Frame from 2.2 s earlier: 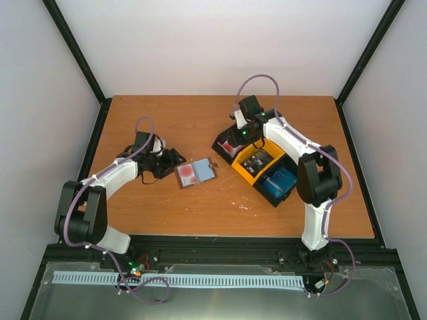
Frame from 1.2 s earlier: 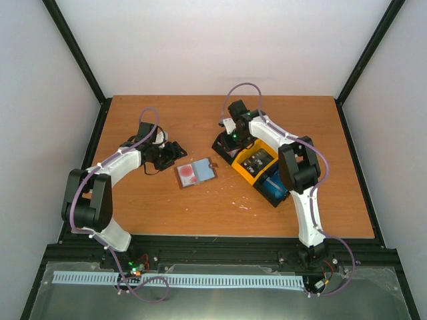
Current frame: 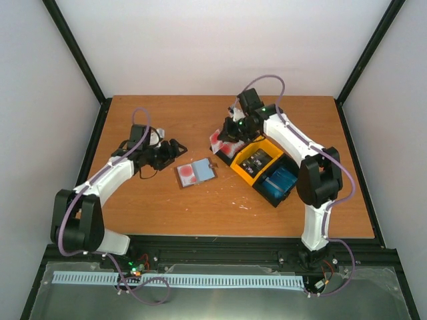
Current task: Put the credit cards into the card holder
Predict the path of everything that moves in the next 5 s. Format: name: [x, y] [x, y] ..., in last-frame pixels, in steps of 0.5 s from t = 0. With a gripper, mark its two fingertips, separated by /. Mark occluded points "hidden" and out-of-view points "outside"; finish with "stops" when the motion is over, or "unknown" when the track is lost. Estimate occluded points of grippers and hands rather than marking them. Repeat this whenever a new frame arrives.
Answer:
red and white credit card: [220, 139] [202, 160] [195, 158] [188, 155] [189, 151] [189, 143] [190, 142] [190, 145] [179, 154] [175, 154] [178, 161]
robot's left gripper: [174, 159]/[187, 150] [185, 165]/[189, 150] [189, 161]/[188, 152] [188, 156]/[188, 156] [188, 150]/[188, 150] [189, 142]/[189, 141] [190, 140]/[190, 139] [188, 141]/[188, 141] [176, 155]/[176, 155] [173, 160]/[173, 160] [171, 145]/[171, 145]
robot's right gripper: [218, 139]/[219, 139] [204, 158]/[204, 158] [194, 155]/[194, 155] [192, 154]/[192, 155] [192, 144]/[193, 147] [194, 138]/[194, 140] [195, 138]/[195, 138] [198, 140]/[199, 139] [204, 143]/[212, 138] [204, 150]/[214, 147] [204, 153]/[217, 152]

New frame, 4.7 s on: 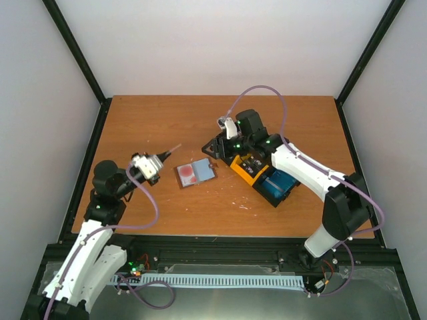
red and white credit card: [172, 150] [183, 170] [187, 174] [188, 173] [191, 169] [191, 169] [192, 168] [194, 168] [196, 170] [197, 172] [195, 173]
robot's left gripper: [169, 152]/[169, 152] [181, 170]/[182, 170] [186, 173]/[186, 173] [188, 172]/[188, 172] [189, 167]/[189, 167] [189, 166]/[189, 166] [191, 167]/[191, 167] [193, 167]/[193, 167] [195, 169]/[195, 169] [195, 171]/[197, 168] [192, 173]/[198, 166]
robot's right gripper: [203, 150]/[214, 147] [207, 166]/[221, 165] [213, 175]/[222, 174] [212, 175]/[221, 174] [211, 174]/[219, 173] [212, 171]/[222, 168] [211, 172]/[217, 171] [209, 173]/[214, 172] stops

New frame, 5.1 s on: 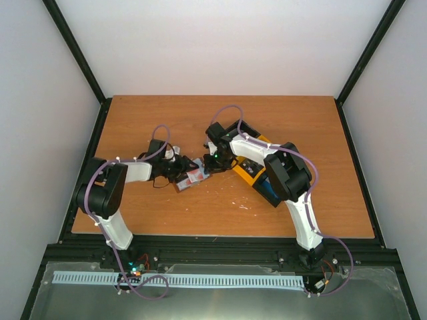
red and white credit card: [193, 173] [188, 178] [184, 183] [182, 184] [188, 180] [189, 179] [188, 178] [188, 178] [189, 178] [190, 177] [193, 175]
brown leather card holder: [190, 175] [186, 179] [182, 184] [180, 185] [180, 184] [181, 183] [181, 182] [181, 182] [181, 182] [185, 179] [187, 175]
robot's left gripper: [190, 174]/[197, 167] [184, 179]/[192, 170] [178, 186]/[187, 176] [173, 187]/[180, 181] [179, 184]/[183, 180] [178, 181]/[186, 174] [155, 175]/[173, 163] [154, 201]/[169, 186] [160, 193]/[173, 179] [168, 188]/[179, 176] [174, 185]/[183, 175]
robot's right gripper: [205, 174]/[211, 173] [202, 174]/[207, 174] [199, 177]/[204, 177] [198, 178]/[204, 178] [198, 180]/[202, 180] [201, 179]/[205, 179] [199, 172]/[209, 170] [194, 181]/[205, 177] stops

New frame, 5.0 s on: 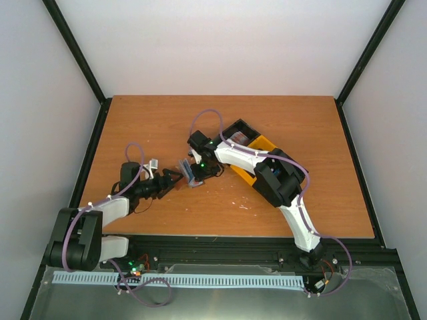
robot's left gripper: [174, 185]/[183, 175] [181, 170]/[186, 161] [184, 170]/[189, 162] [189, 169]/[192, 162] [196, 170]/[199, 163] [194, 158]/[198, 153] [194, 163]/[198, 157] [191, 161]/[196, 155] [187, 161]/[193, 154] [171, 168]/[182, 159] [174, 175]/[182, 169]
robot's right gripper: [196, 181]/[202, 178] [192, 182]/[199, 179] [192, 179]/[199, 177] [202, 172]/[210, 171] [207, 161]/[215, 161] [202, 162]/[209, 161] [191, 173]/[196, 172] [188, 172]/[191, 171] [189, 177]/[192, 175] [190, 177]/[194, 176] [189, 173]/[193, 172]

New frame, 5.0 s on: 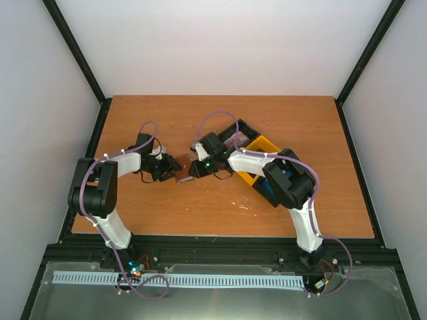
brown leather card holder: [183, 169] [185, 167] [187, 164] [188, 163] [190, 159] [190, 159] [190, 159] [190, 158] [190, 156] stops
robot's left gripper: [175, 175]/[182, 169] [175, 172]/[182, 167] [178, 167]/[185, 164] [178, 167]/[185, 164] [178, 168]/[185, 165] [178, 167]/[185, 164] [178, 167]/[184, 164] [179, 167]/[186, 163] [179, 167]/[185, 163] [179, 165]/[186, 161] [179, 163]/[185, 161]
robot's right gripper: [189, 174]/[193, 173] [198, 167]/[204, 164] [199, 170]/[205, 164] [197, 165]/[200, 161] [202, 160]/[207, 158] [201, 155]/[212, 154] [204, 168]/[212, 164] [200, 161]/[207, 156] [200, 153]/[208, 149] [201, 150]/[207, 149] [199, 145]/[206, 145]

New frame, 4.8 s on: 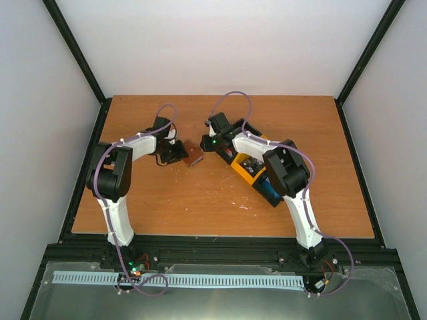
brown leather card holder: [191, 153] [191, 153] [191, 153] [194, 159] [198, 179] [200, 178] stops
robot's left gripper: [179, 163]/[186, 160] [179, 163]/[185, 161] [179, 163]/[187, 160] [184, 162]/[188, 159] [189, 180]/[193, 178] [188, 184]/[193, 181] [189, 186]/[194, 183] [191, 184]/[195, 182] stops
robot's right gripper: [201, 146]/[207, 146] [195, 150]/[202, 149] [195, 155]/[200, 153] [201, 162]/[202, 162] [210, 186]/[211, 186] [207, 173]/[218, 172] [202, 172]/[211, 171] [208, 175]/[213, 174] [212, 176]/[213, 175] [211, 174]/[211, 174] [208, 177]/[209, 177]

